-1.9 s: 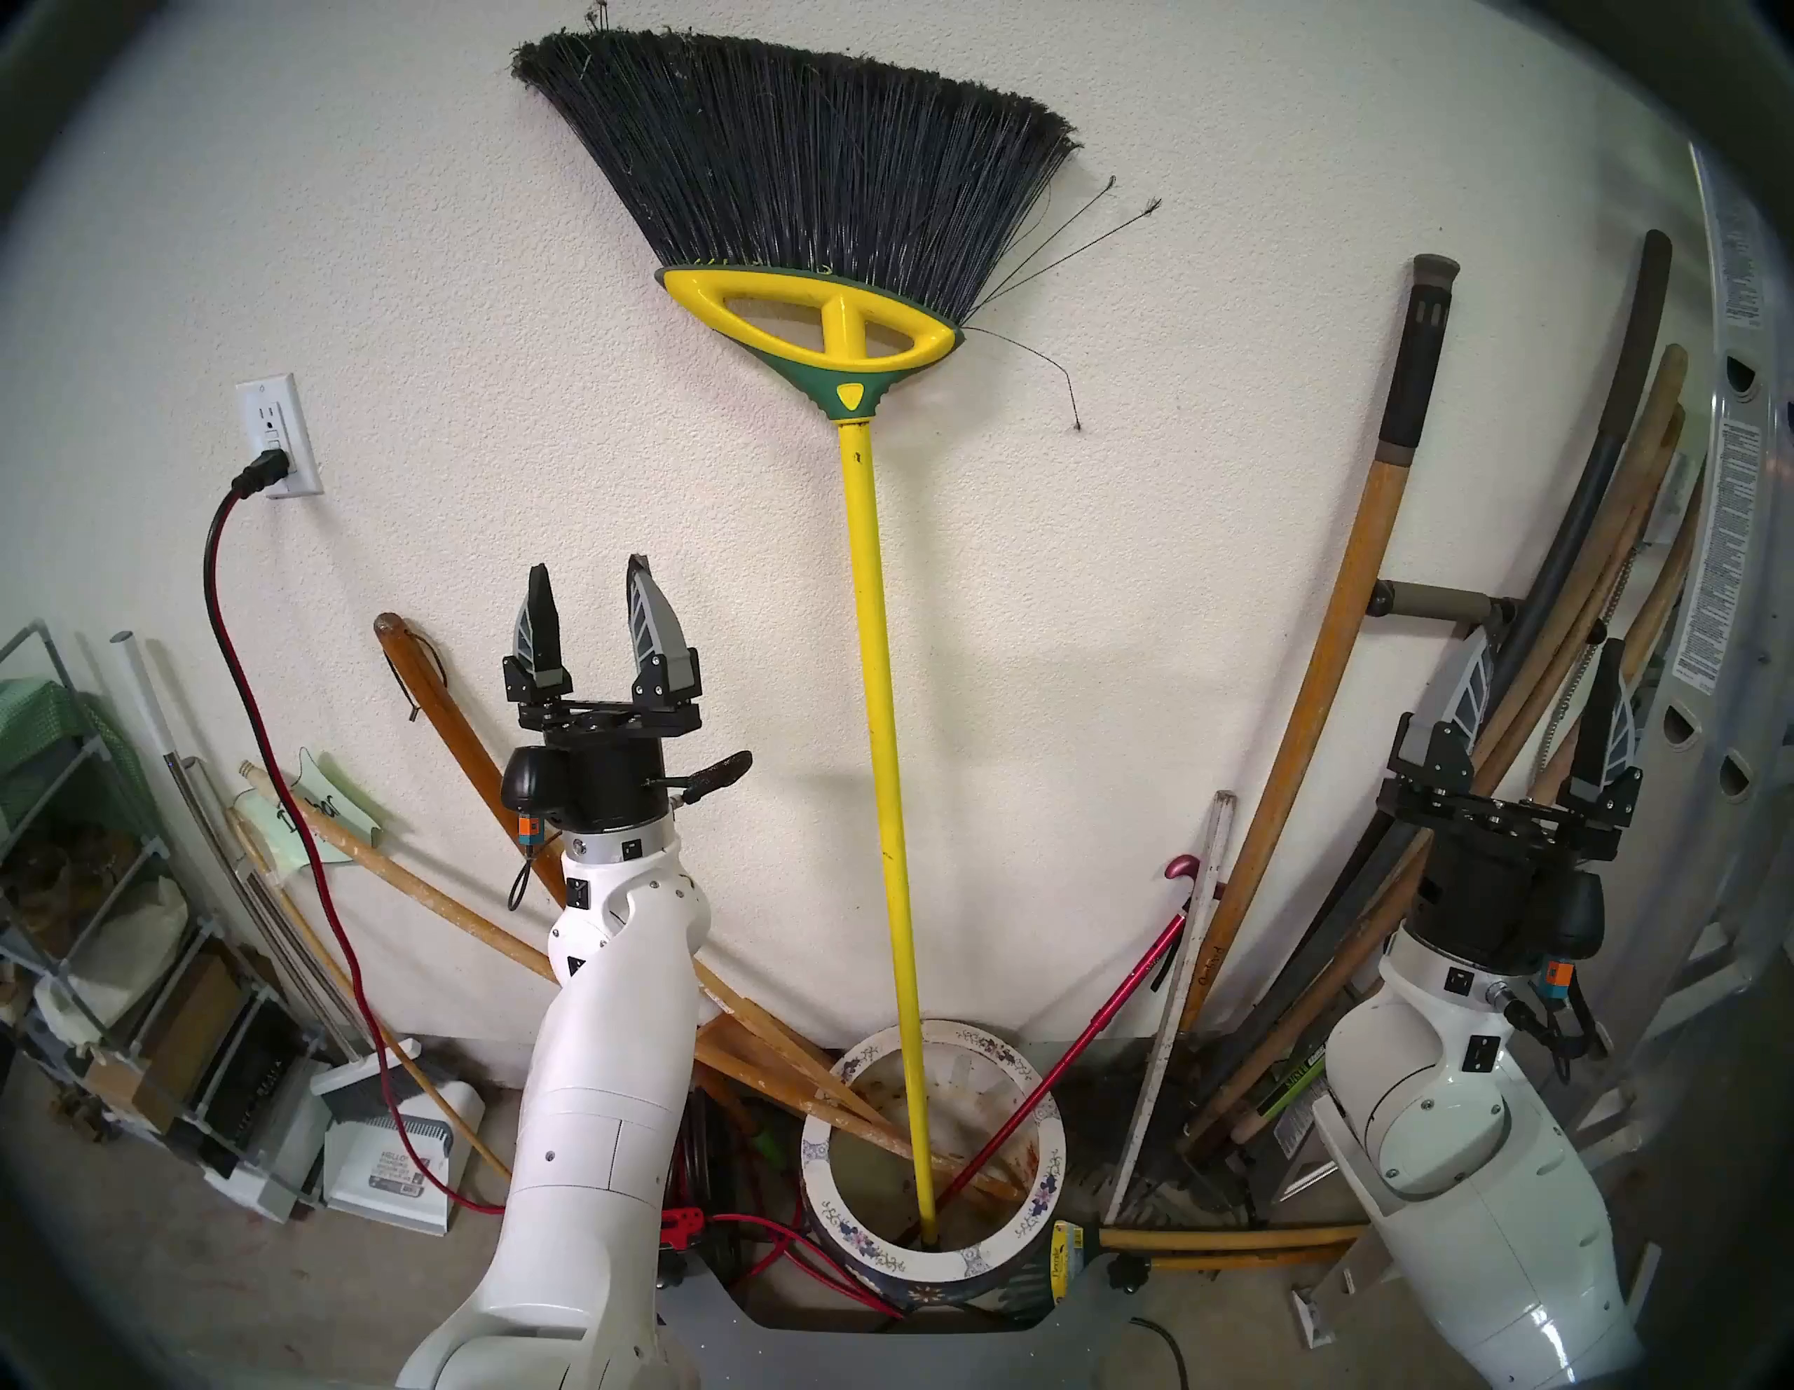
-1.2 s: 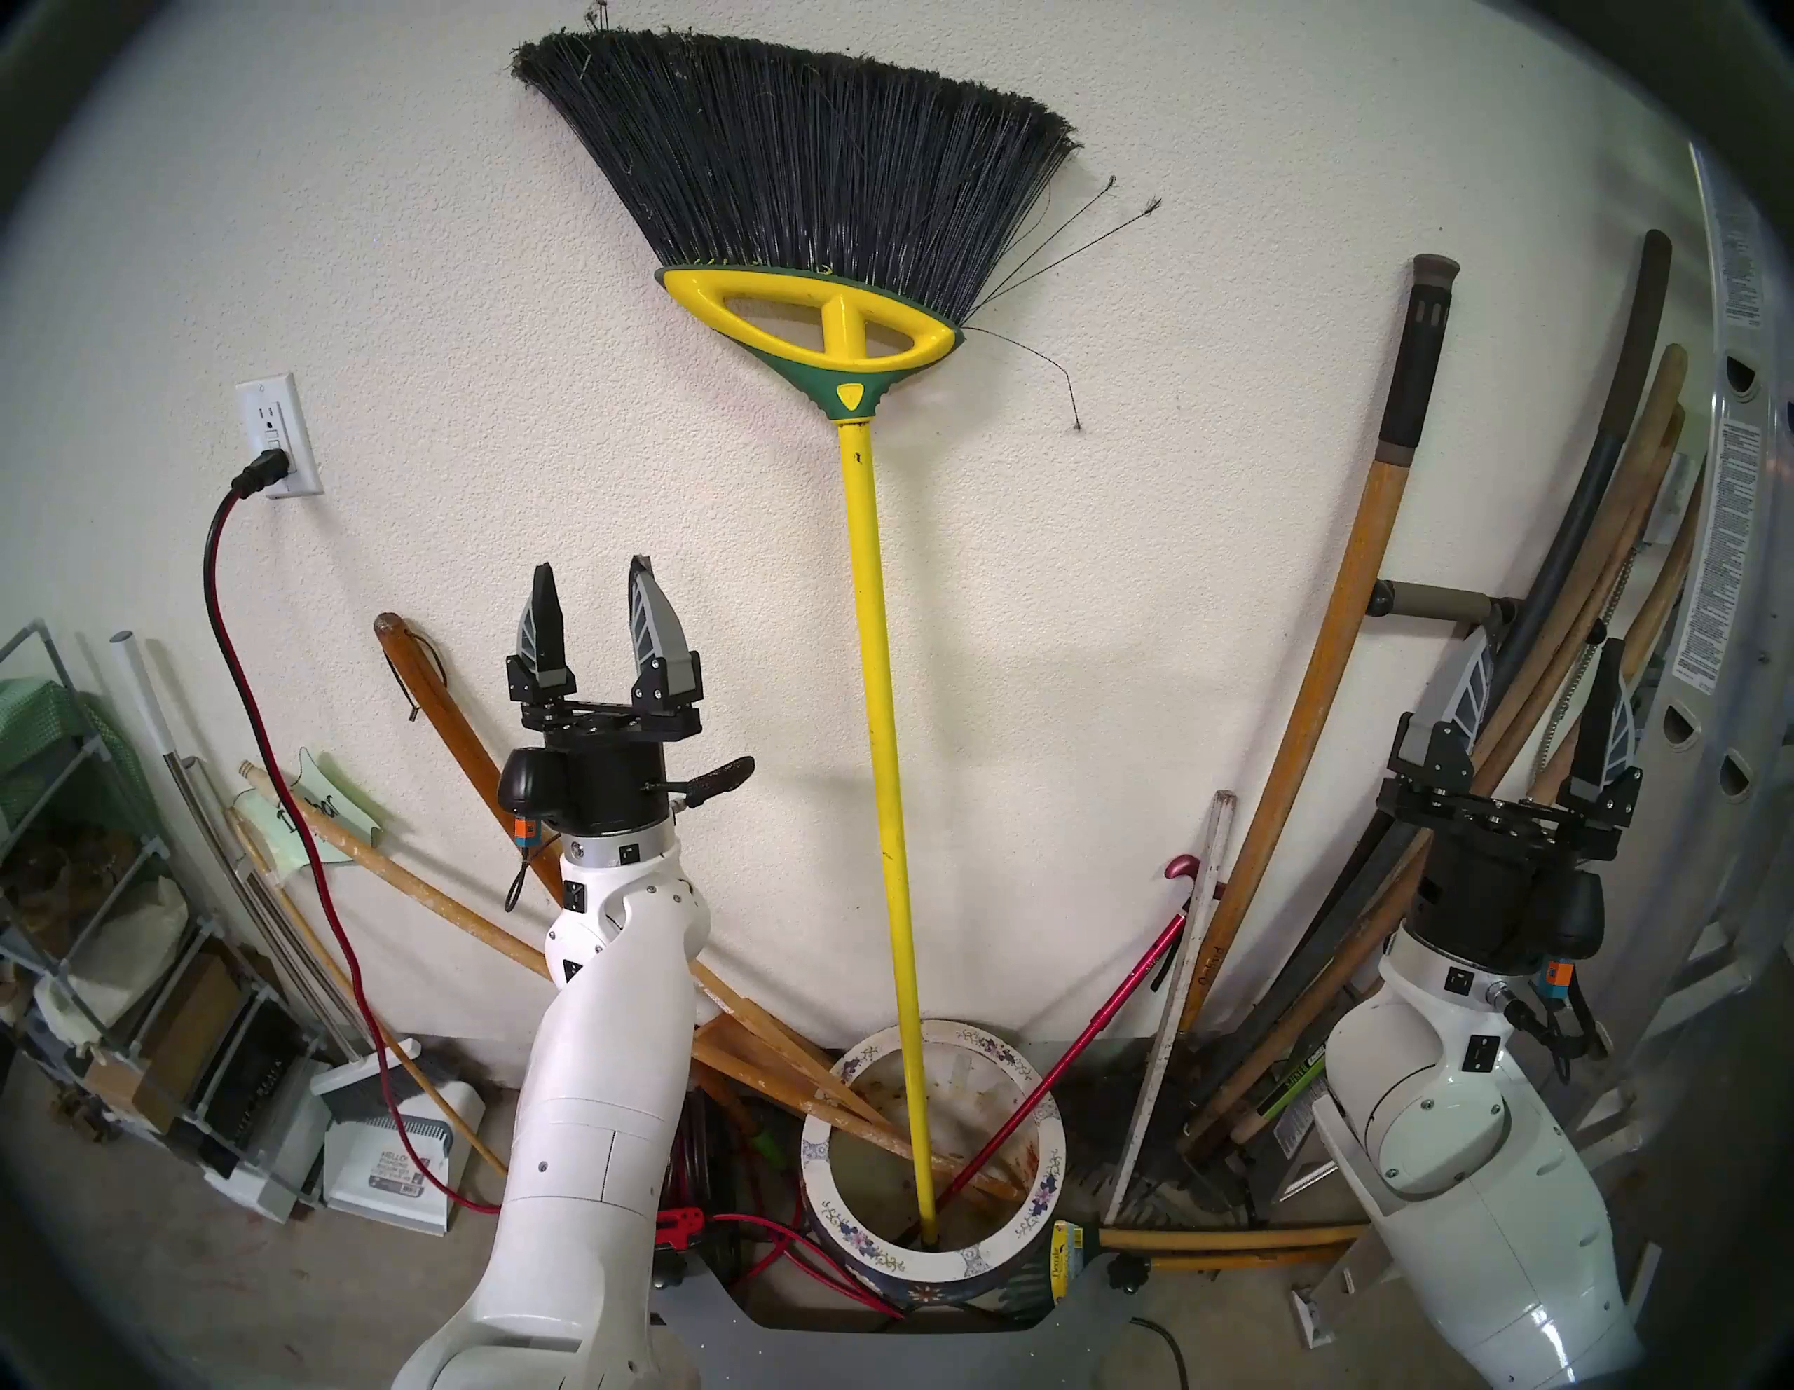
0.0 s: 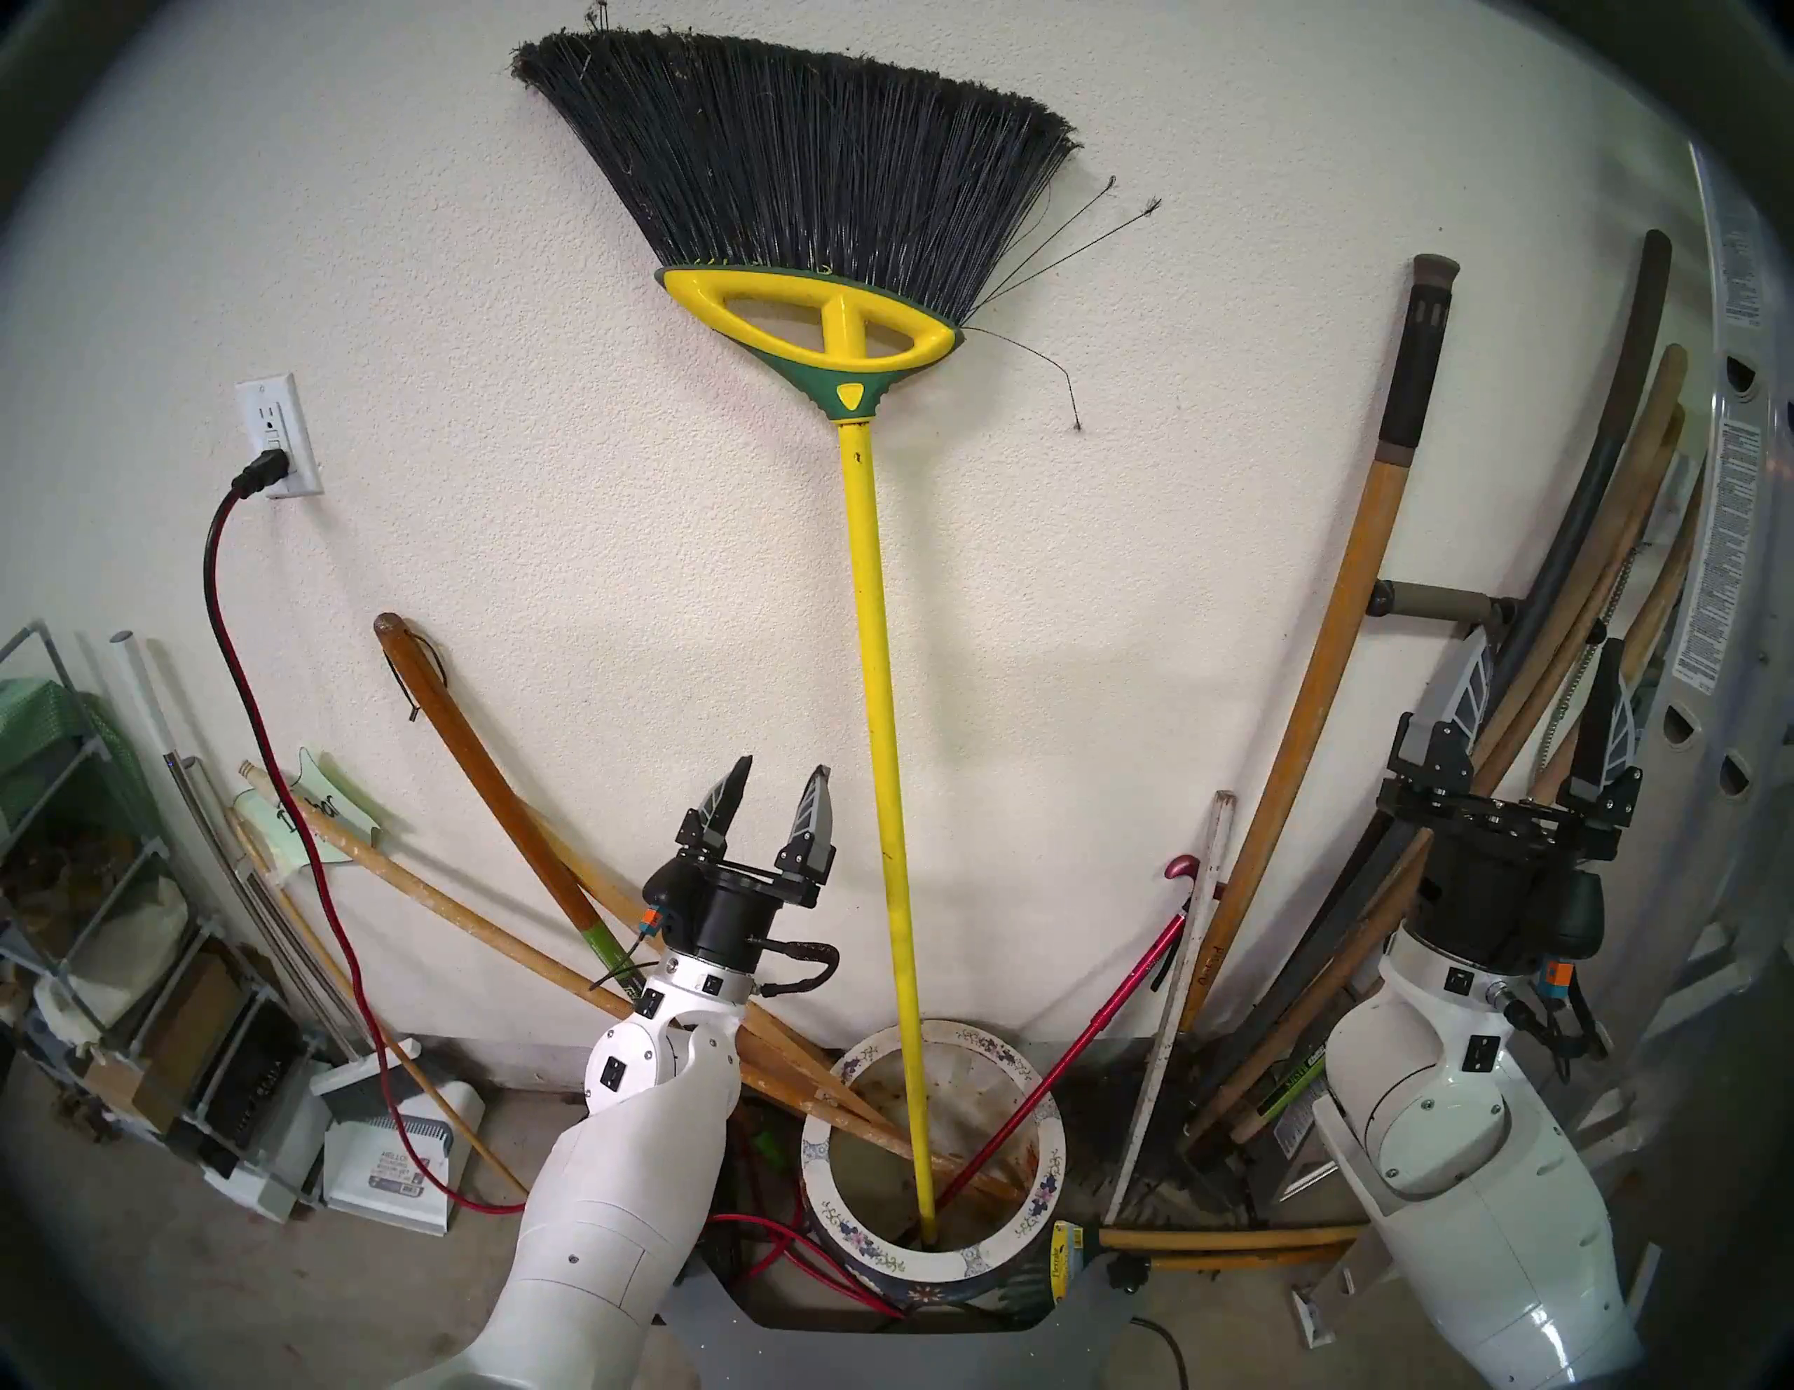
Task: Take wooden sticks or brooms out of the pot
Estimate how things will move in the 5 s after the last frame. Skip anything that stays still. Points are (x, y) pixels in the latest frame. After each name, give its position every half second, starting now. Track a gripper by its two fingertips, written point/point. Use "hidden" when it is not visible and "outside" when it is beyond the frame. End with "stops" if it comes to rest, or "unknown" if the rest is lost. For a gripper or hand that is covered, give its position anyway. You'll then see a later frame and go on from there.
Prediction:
yellow broom with black bristles: (866, 574) (866, 574) (866, 574) (866, 574) (865, 575) (853, 577) (839, 559) (888, 549) (890, 583) (913, 574) (935, 557)
robot's left gripper: (749, 758)/(816, 766) (787, 783)/(850, 792) (819, 778)/(880, 788) (843, 823)/(901, 834) (870, 852)/(926, 862) (872, 865)/(926, 873) (910, 854)/(921, 857) (982, 856)/(993, 864) (990, 907)/(999, 917) (997, 896)/(1005, 906) (1024, 883)/(1032, 894)
robot's right gripper: (1604, 655)/(1497, 621) (1604, 655)/(1497, 621) (1604, 655)/(1497, 621) (1604, 655)/(1497, 621) (1604, 655)/(1497, 621) (1604, 655)/(1496, 621) (1604, 655)/(1496, 621) (1604, 655)/(1496, 621) (1604, 655)/(1496, 621) (1574, 662)/(1474, 634) (1508, 683)/(1409, 670)

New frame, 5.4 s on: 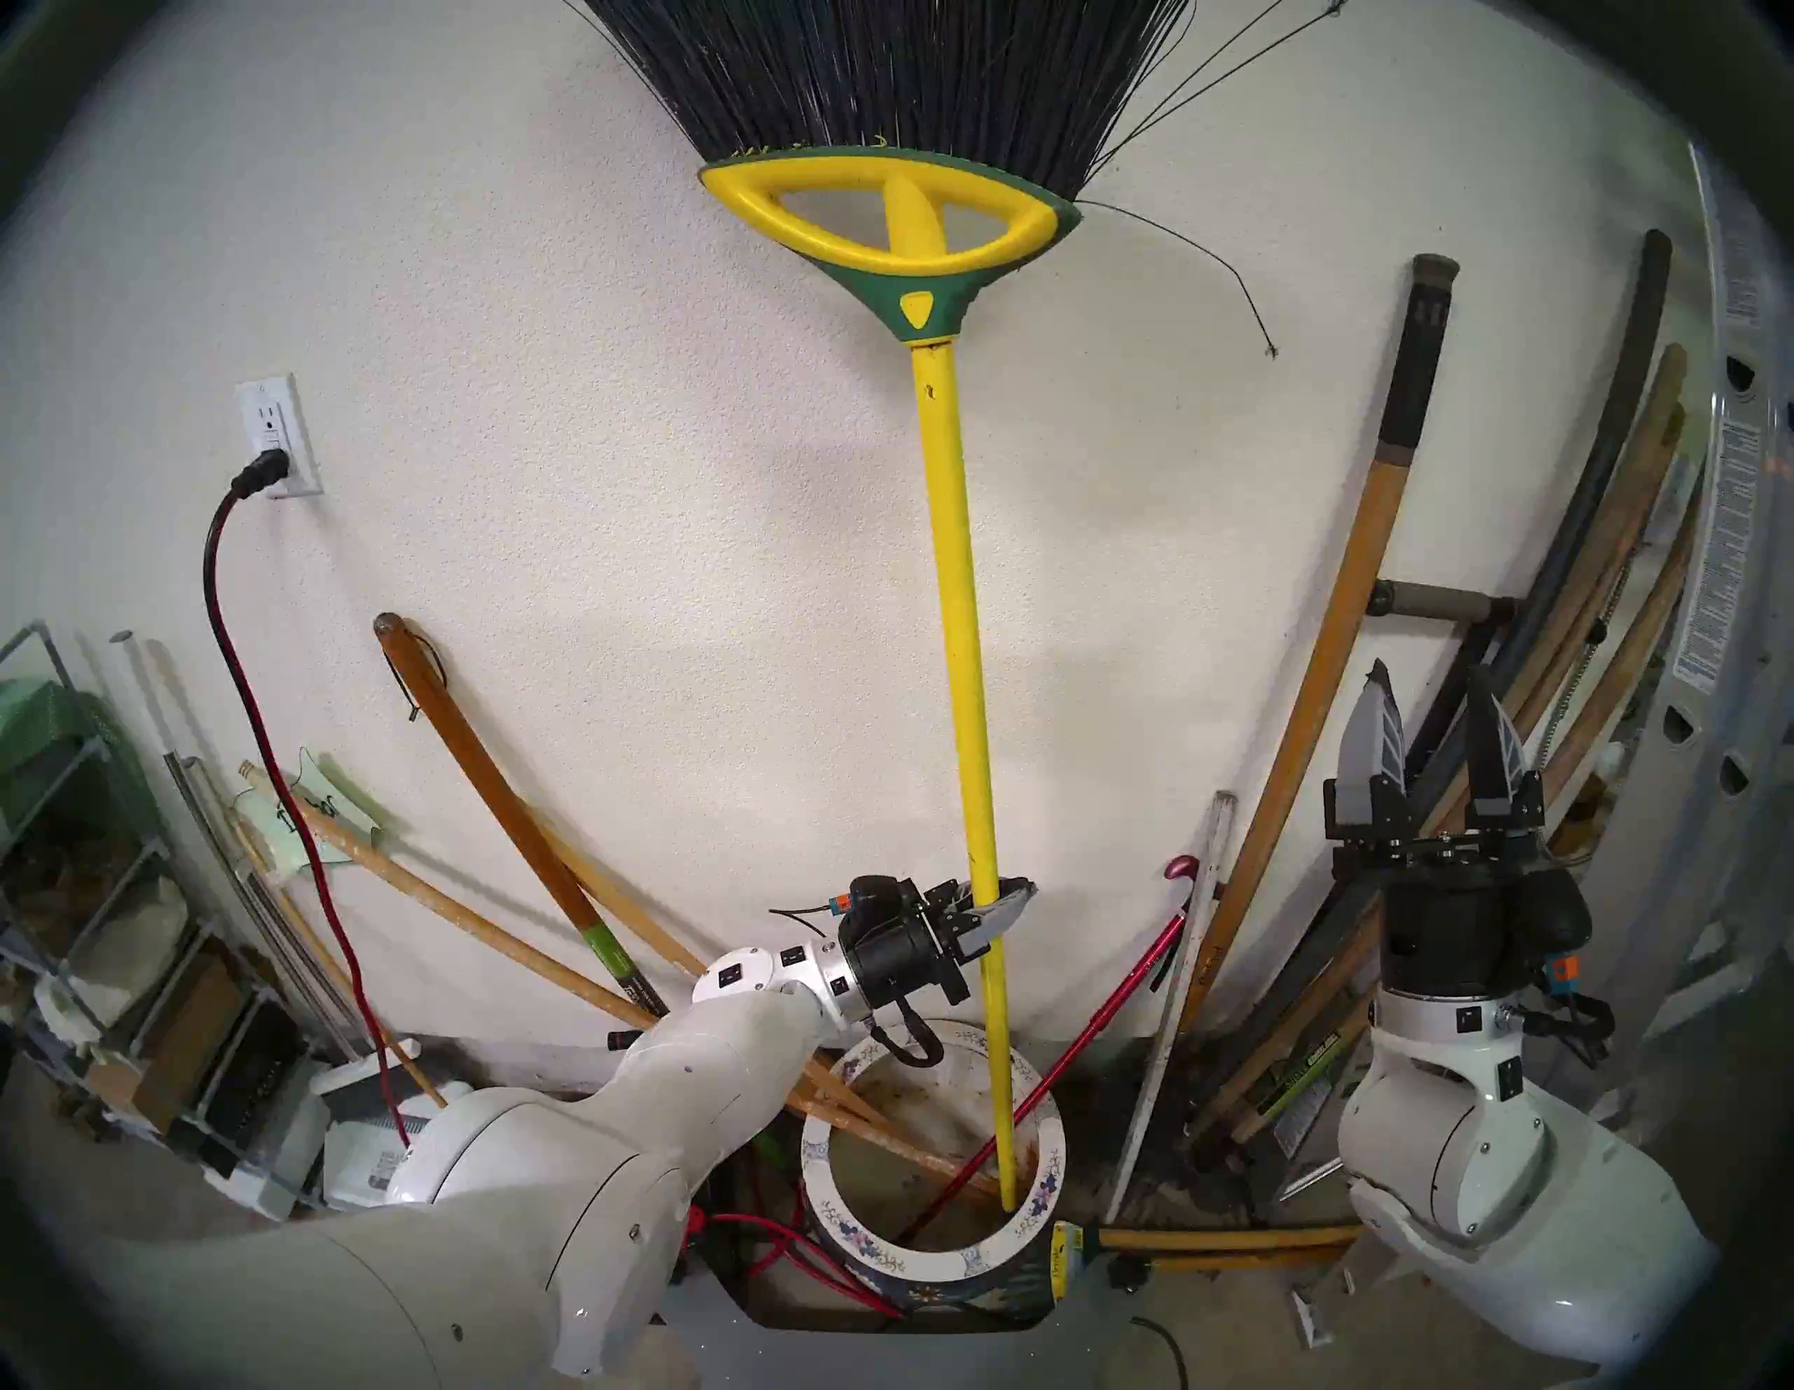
yellow broom with black bristles: (950, 546) (950, 545) (950, 544) (950, 544) (950, 544) (950, 544) (953, 544) (950, 541) (985, 530) (1031, 521) (1069, 478)
robot's left gripper: (1023, 875)/(1031, 885) (1023, 872)/(1031, 881) (1020, 868)/(1028, 877) (1021, 867)/(1029, 877) (1022, 867)/(1030, 877) (1022, 867)/(1031, 877) (1023, 867)/(1031, 877) (1020, 863)/(1028, 873) (1018, 854)/(1027, 863) (1030, 857)/(1039, 867) (1020, 820)/(1029, 829)
robot's right gripper: (1470, 678)/(1378, 672) (1371, 663)/(1279, 683) (1348, 656)/(1258, 685) (1198, 722)/(1118, 795) (1109, 795)/(1042, 864) (1076, 725)/(1010, 781) (1020, 667)/(958, 718) (943, 649)/(889, 701) (929, 652)/(919, 663) (975, 649)/(966, 659) (996, 620)/(986, 629)

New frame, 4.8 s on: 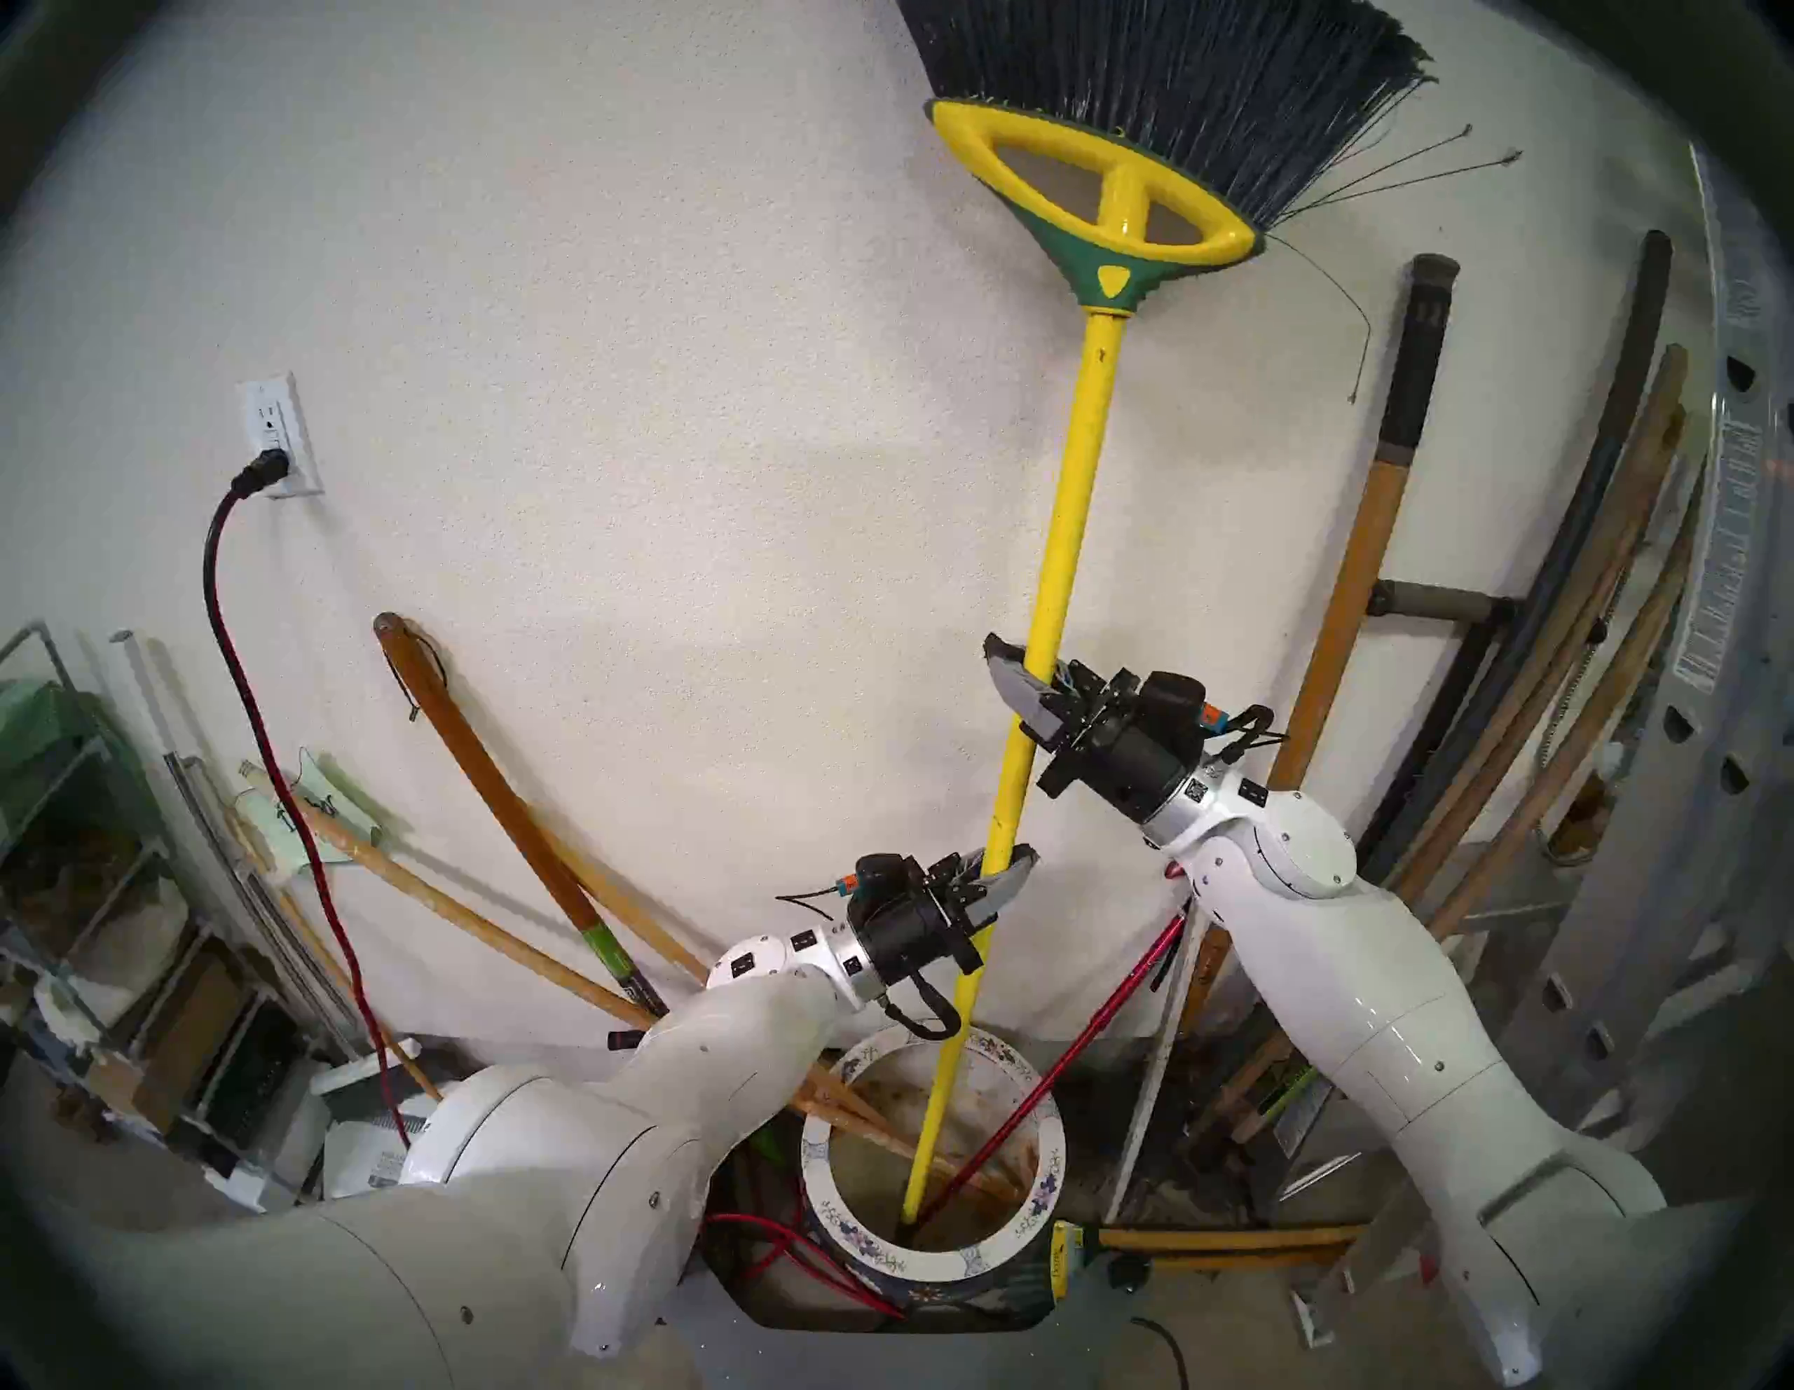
yellow broom with black bristles: (1068, 516) (1071, 420) (1005, 333) (939, 247) (922, 191) (872, 157) (729, 181) (680, 220) (692, 249) (684, 247) (687, 221)
robot's left gripper: (1024, 843)/(1033, 852) (1027, 777)/(1036, 786) (1028, 705)/(1036, 715) (990, 648)/(998, 660) (978, 625)/(982, 637) (961, 607)/(964, 619) (914, 608)/(916, 621) (895, 629)/(897, 642) (899, 666)/(901, 678) (837, 662)/(841, 673) (736, 660)/(744, 670)
robot's right gripper: (994, 640)/(984, 649) (992, 563)/(982, 571) (963, 467)/(953, 474) (894, 392)/(883, 399) (875, 340)/(864, 344) (828, 306)/(817, 308) (717, 316)/(703, 318) (623, 336)/(602, 337) (708, 333)/(692, 327) (674, 324)/(663, 318) (654, 311)/(644, 304)

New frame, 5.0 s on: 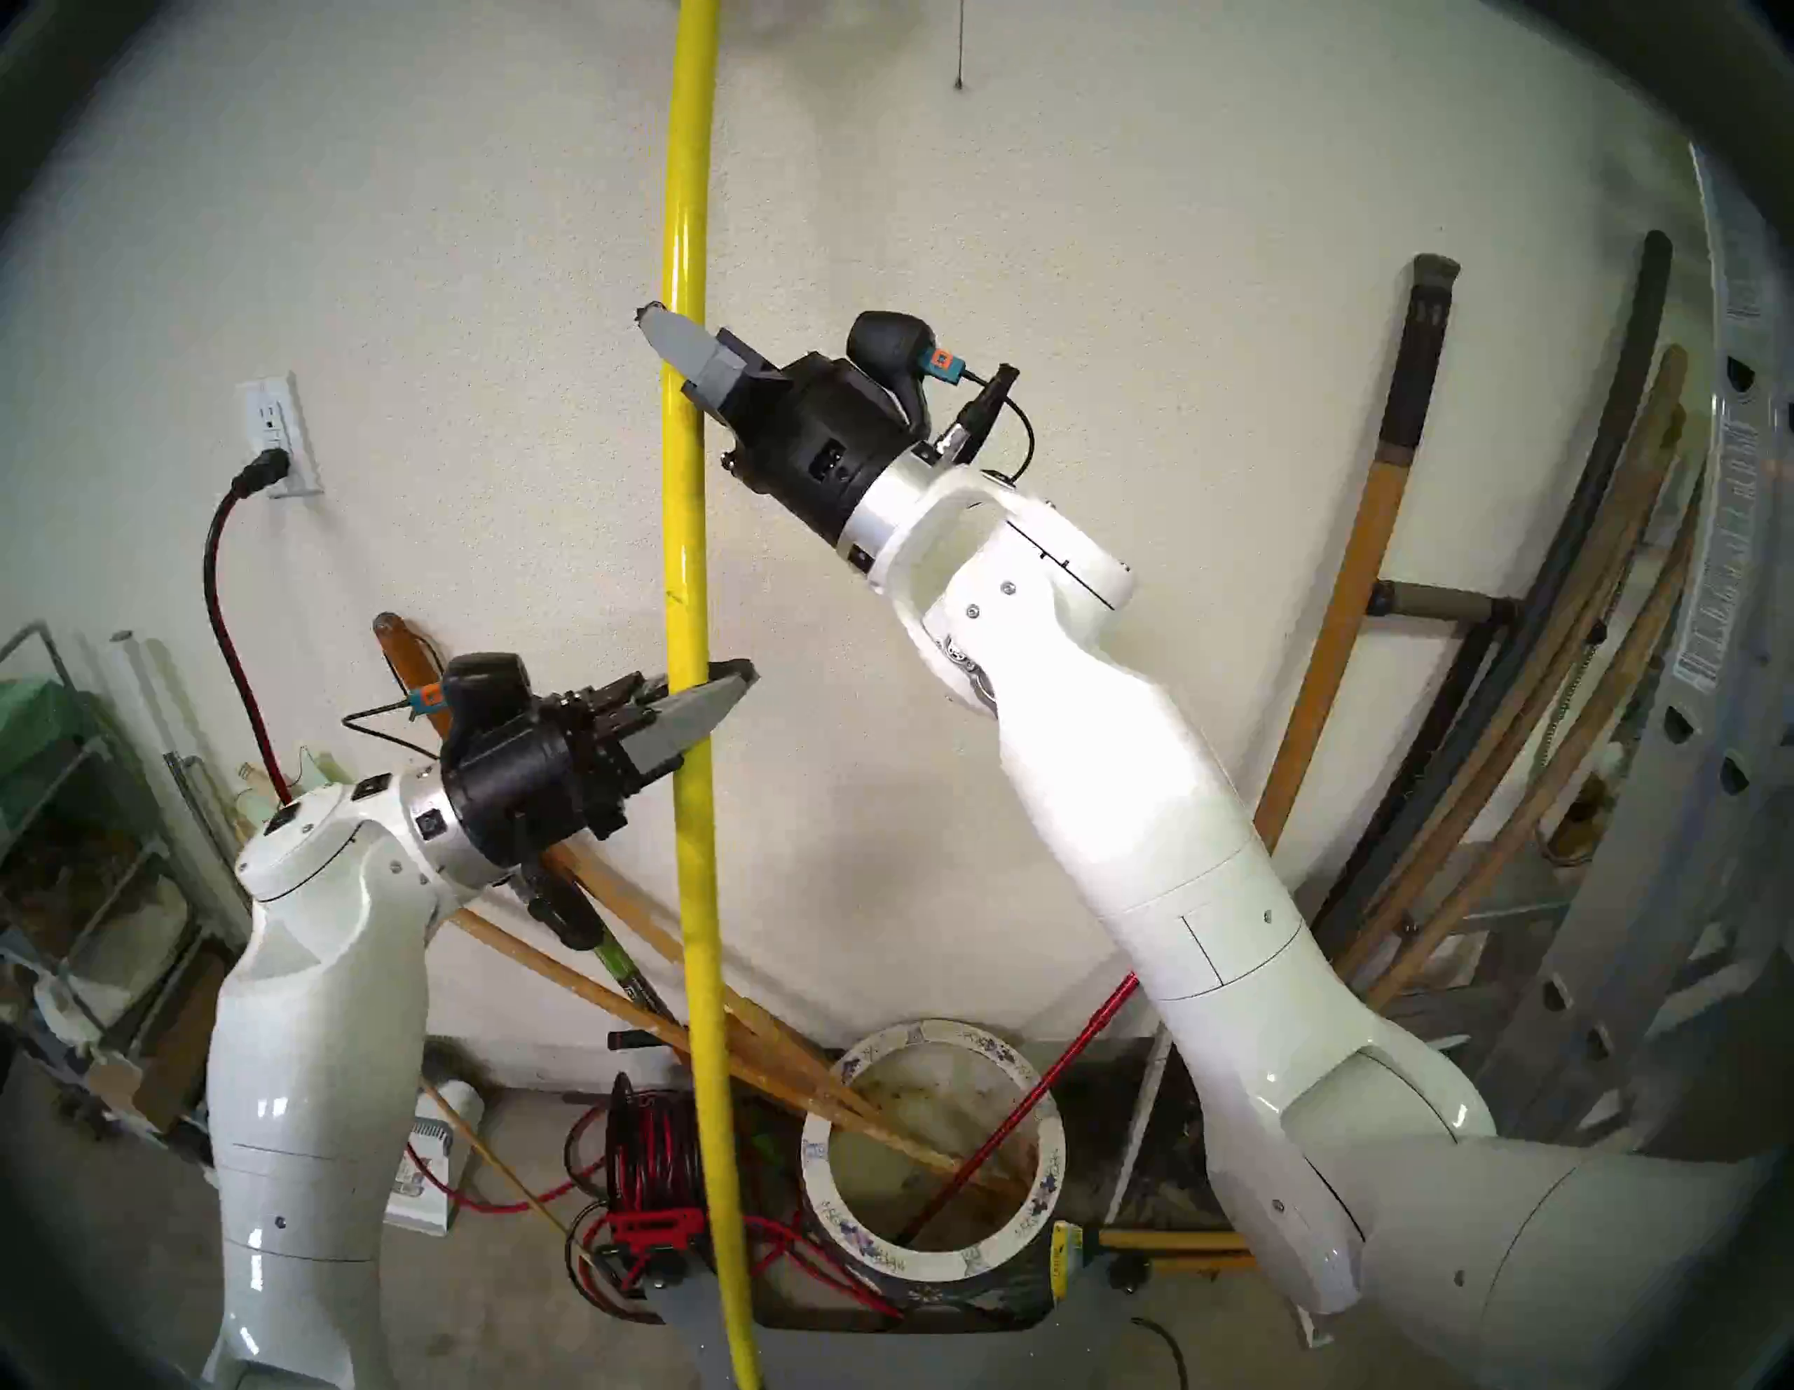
yellow broom with black bristles: (687, 221) (695, 272) (704, 322) (702, 382) (667, 429) (705, 464) (752, 495) (733, 514) (726, 562) (722, 600) (706, 610)
robot's left gripper: (736, 660)/(744, 670) (713, 689)/(723, 696) (741, 754)/(752, 762) (727, 806)/(739, 816) (744, 831)/(755, 840) (729, 848)/(740, 857) (739, 860)/(750, 869) (753, 853)/(763, 861) (752, 885)/(762, 892) (771, 901)/(780, 907) (770, 906)/(779, 911)
robot's right gripper: (654, 311)/(644, 304) (676, 346)/(665, 341) (666, 434)/(655, 432) (666, 511)/(654, 512) (646, 556)/(635, 559) (674, 608)/(663, 613) (707, 632)/(696, 637) (689, 634)/(678, 641) (697, 694)/(687, 700) (699, 716)/(690, 722) (689, 719)/(679, 725)

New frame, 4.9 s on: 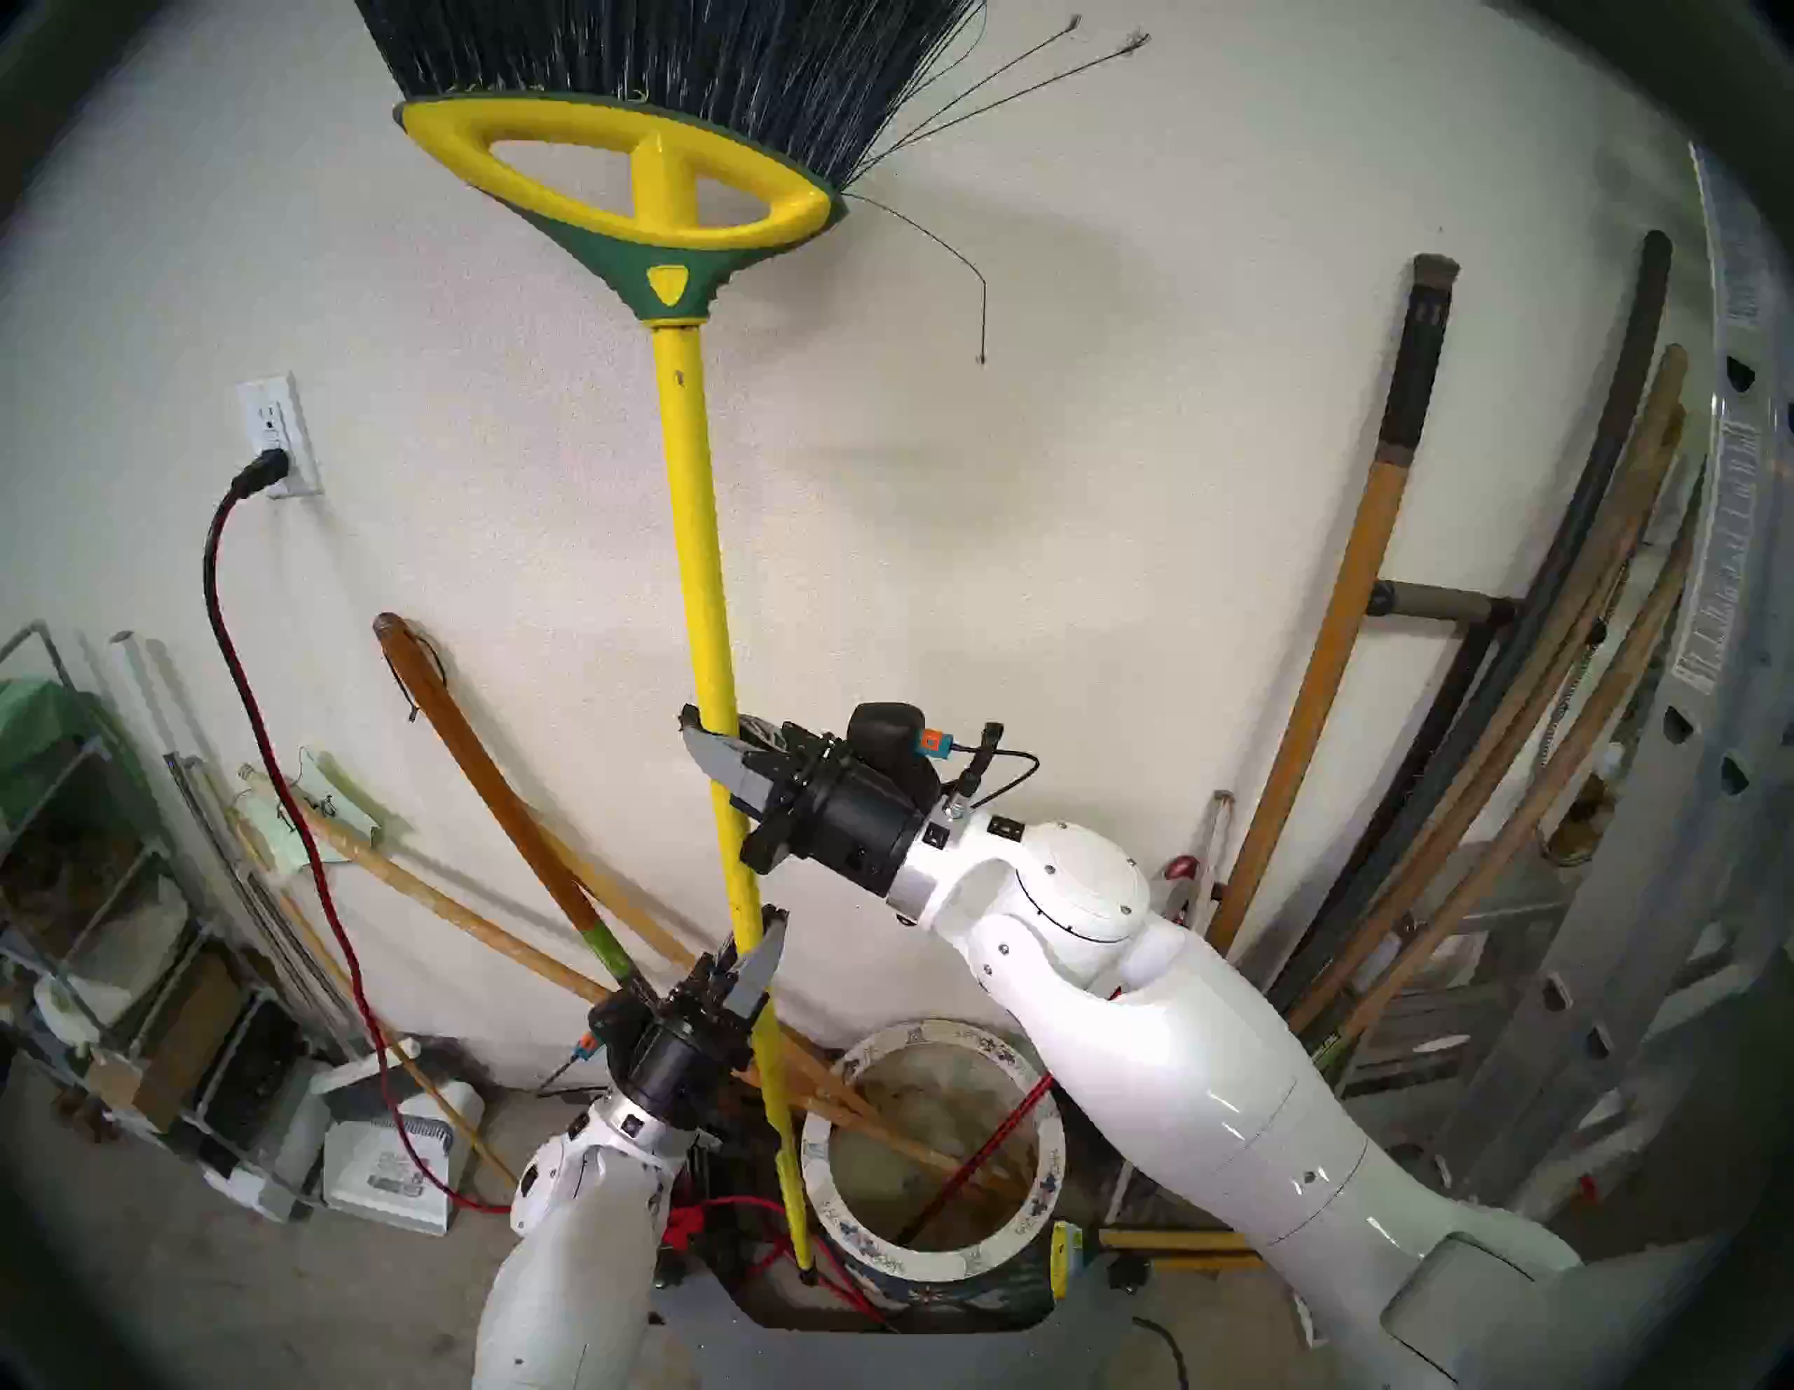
yellow broom with black bristles: (704, 603) (715, 642) (734, 684) (734, 686) (734, 689) (715, 686) (699, 682) (692, 678) (682, 671) stops
robot's left gripper: (770, 904)/(779, 909) (784, 933)/(794, 937) (795, 964)/(806, 969) (790, 963)/(802, 968) (789, 965)/(801, 969) (786, 962)/(798, 965) (781, 958)/(793, 961) (774, 951)/(786, 953) (761, 943)/(773, 943) (751, 936)/(764, 936) (748, 933)/(761, 933)
robot's right gripper: (690, 717)/(680, 723) (705, 752)/(695, 758) (723, 791)/(713, 796) (752, 790)/(743, 795) (728, 791)/(718, 796) (705, 788)/(695, 794) (701, 784)/(690, 790) (698, 775)/(688, 779) (686, 766)/(675, 770) (681, 757)/(671, 761) (680, 752)/(671, 756)

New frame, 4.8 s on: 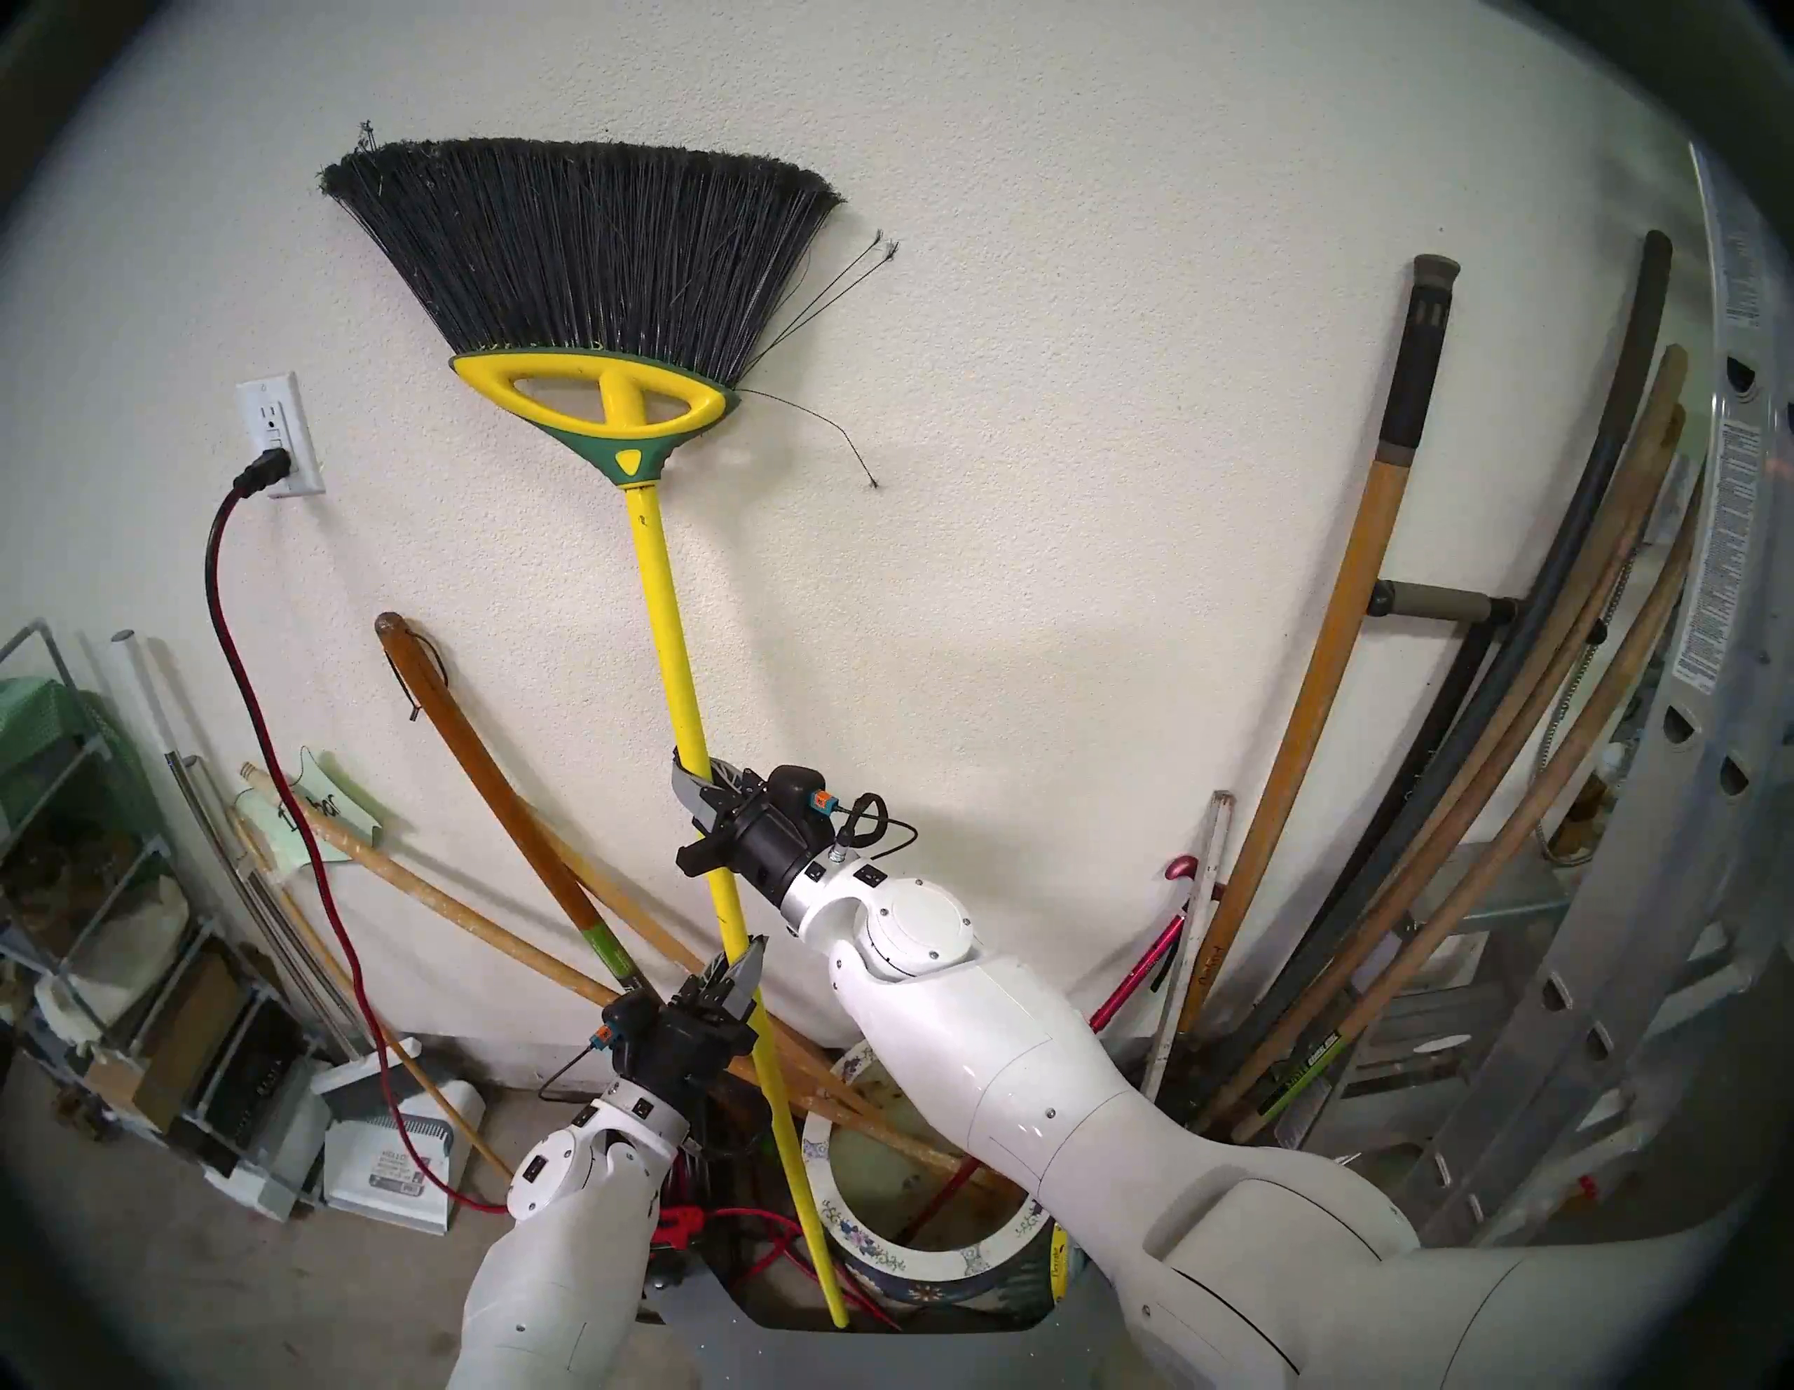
yellow broom with black bristles: (676, 664) (676, 664) (686, 664) (709, 669) (737, 676) stops
robot's left gripper: (749, 934)/(762, 934) (748, 935)/(761, 935) (756, 940)/(768, 941) (768, 944)/(780, 946) (785, 952)/(797, 955) stops
robot's right gripper: (681, 754)/(671, 758) (683, 750)/(674, 755) (745, 731)/(677, 759) (762, 735)/(693, 762) (772, 748)/(708, 778) (751, 797)/(690, 842) (796, 786)/(726, 830) (818, 777)/(744, 820) (826, 780)/(753, 832) (963, 742)/(888, 781) (1120, 757)/(1046, 773)

